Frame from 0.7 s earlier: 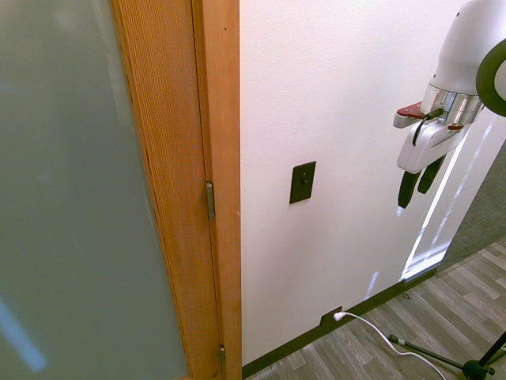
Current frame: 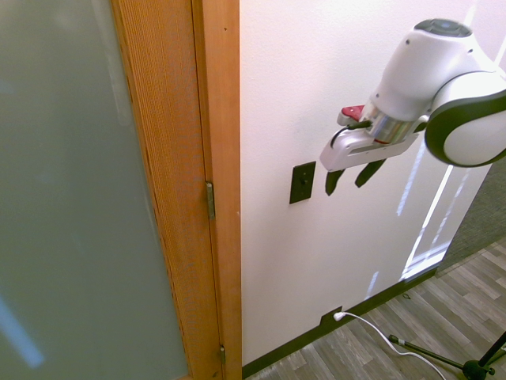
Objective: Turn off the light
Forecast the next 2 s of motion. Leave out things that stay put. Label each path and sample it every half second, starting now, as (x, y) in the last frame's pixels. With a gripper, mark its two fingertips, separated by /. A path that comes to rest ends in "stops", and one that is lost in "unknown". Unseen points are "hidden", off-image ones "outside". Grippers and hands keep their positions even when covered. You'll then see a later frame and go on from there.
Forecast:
robot gripper with black fingers: (329, 196)/(358, 187) (299, 187)/(327, 181) (293, 187)/(311, 183) (297, 185)/(304, 183) (304, 184)/(307, 183)

